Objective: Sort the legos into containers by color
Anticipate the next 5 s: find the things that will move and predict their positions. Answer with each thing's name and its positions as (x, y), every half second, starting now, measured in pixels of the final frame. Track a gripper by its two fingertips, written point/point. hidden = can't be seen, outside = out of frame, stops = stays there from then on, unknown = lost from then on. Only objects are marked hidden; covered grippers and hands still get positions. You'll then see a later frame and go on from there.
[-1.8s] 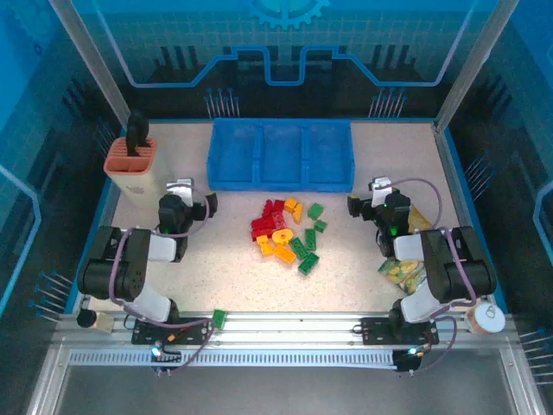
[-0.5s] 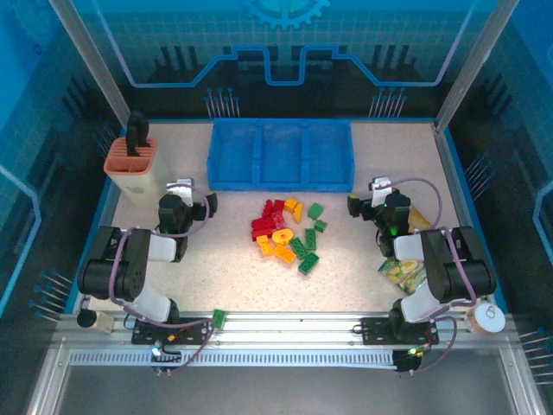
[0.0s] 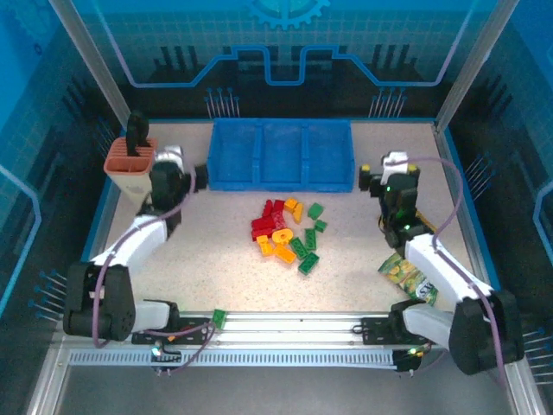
green lego brick: (219, 319) (219, 319) (219, 319) (218, 319) (218, 321) (217, 322) (216, 322) (219, 322) (240, 299) hidden hidden
robot's left gripper: (167, 171)/(198, 167) (189, 195)/(220, 186) (221, 240)/(250, 240) (242, 258)/(265, 258) (202, 304)/(225, 300) (199, 314)/(224, 309) (206, 314)/(231, 312) (213, 319)/(229, 318) (224, 309)/(234, 309) (277, 218)/(286, 217) (270, 173)/(279, 171)
robot's right gripper: (369, 167)/(404, 168) (358, 175)/(391, 180) (335, 217)/(364, 220) (325, 256)/(352, 254) (318, 260)/(346, 256) (315, 257)/(342, 253) (319, 258)/(345, 256) (322, 259)/(349, 257) (325, 257)/(352, 257) (328, 253)/(355, 253) (339, 253)/(366, 255)

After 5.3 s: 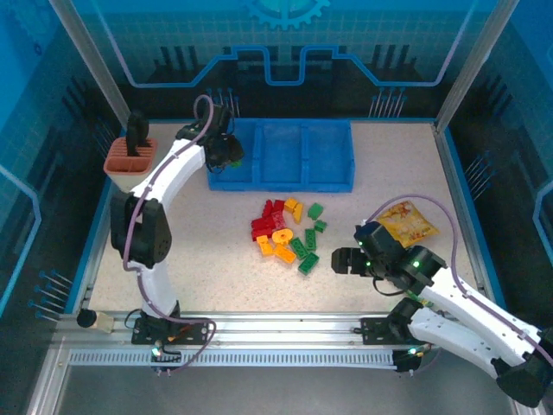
green lego brick: (234, 160) (237, 164) (239, 167) (242, 171) (244, 173) stops
robot's left gripper: (230, 160)/(238, 156) (222, 171)/(244, 161) (182, 145)/(205, 130) (207, 169)/(228, 157) (210, 172)/(233, 160) (201, 197)/(225, 188) (206, 249)/(229, 244) (201, 253)/(224, 247) stops
robot's right gripper: (337, 260)/(364, 261) (332, 261)/(358, 262) (330, 261)/(356, 262) (326, 261)/(351, 260) (325, 266)/(352, 264) (322, 275)/(346, 267) (299, 270)/(325, 265) (301, 264)/(322, 264) (314, 268)/(328, 268) (320, 263)/(328, 263) (289, 211)/(297, 210)

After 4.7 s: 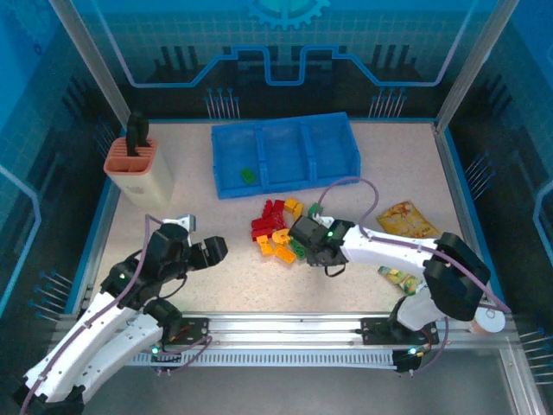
robot's left gripper: (201, 251)/(224, 245) (200, 253)/(222, 247) (202, 257)/(224, 251) (201, 255)/(222, 249) (214, 255)/(236, 252) (285, 252)/(308, 255) (296, 260)/(320, 261) (296, 263)/(320, 264) (289, 254)/(313, 253) (291, 253)/(305, 253) (287, 252)/(295, 253)
robot's right gripper: (318, 255)/(326, 255) (259, 186)/(268, 184) (229, 174)/(236, 173) (226, 176)/(245, 173) (254, 163)/(275, 160) (343, 204)/(364, 207) (357, 224)/(377, 229) (359, 227)/(378, 233) (360, 229)/(379, 235) stops

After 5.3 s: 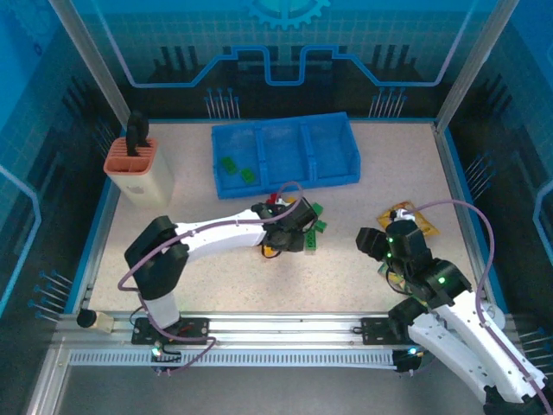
robot's left gripper: (286, 243)/(295, 244) (252, 189)/(261, 187) (236, 171)/(244, 168) (233, 176)/(249, 171) (225, 155)/(246, 149) (224, 224)/(245, 223) (215, 247)/(236, 245) (214, 248)/(235, 246) (209, 265)/(230, 261) (208, 270)/(228, 266) (207, 271)/(227, 267)
robot's right gripper: (363, 233)/(382, 239) (362, 238)/(380, 244) (356, 243)/(374, 248) (354, 245)/(373, 251) (340, 244)/(362, 248) (308, 239)/(329, 238) (303, 243)/(319, 242) (305, 243)/(316, 242) (262, 190)/(273, 187) (235, 182)/(244, 180) (235, 180)/(246, 177)

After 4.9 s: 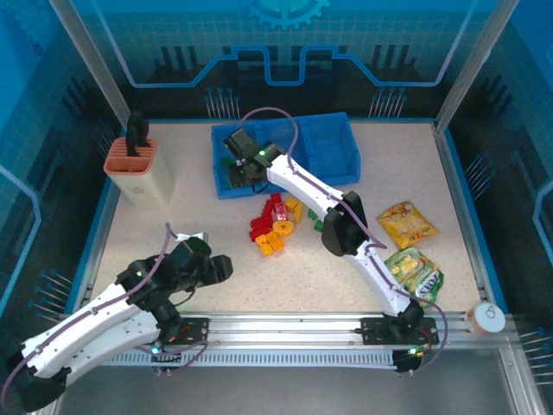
robot's left gripper: (208, 271)/(228, 266) (207, 270)/(227, 265) (240, 253)/(261, 254) (291, 239)/(312, 244) (313, 230)/(333, 237) (307, 226)/(326, 233) (314, 226)/(325, 230) (310, 226)/(318, 230) (260, 173)/(269, 173) (227, 177)/(235, 174) (224, 174)/(242, 169)
robot's right gripper: (236, 181)/(246, 179) (233, 178)/(251, 175) (268, 159)/(293, 156) (348, 206)/(374, 209) (362, 224)/(387, 228) (360, 232)/(385, 236) (363, 233)/(388, 237) (364, 236)/(388, 240) (363, 237)/(387, 242) (368, 240)/(391, 245) (369, 243)/(392, 249)

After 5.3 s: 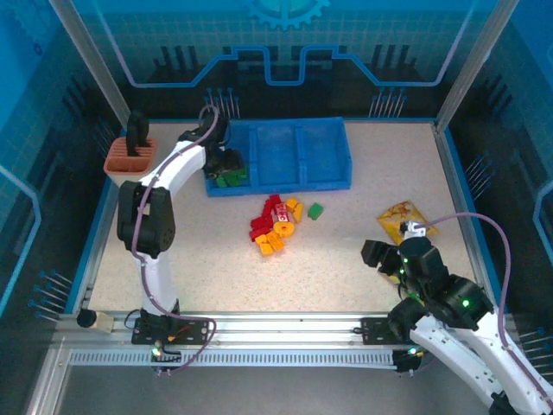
robot's left gripper: (218, 173)/(236, 168) (223, 165)/(244, 160) (207, 219)/(228, 219) (193, 238)/(214, 237) (192, 239)/(213, 238) (190, 241)/(212, 239) stops
robot's right gripper: (368, 243)/(391, 249) (339, 237)/(365, 241) (306, 209)/(331, 213) (302, 205)/(322, 208) (308, 205)/(328, 209) (312, 212)/(325, 215) (306, 211)/(318, 212) (258, 174)/(269, 172) (284, 190)/(303, 190) (308, 207)/(329, 211) (309, 212)/(326, 216)

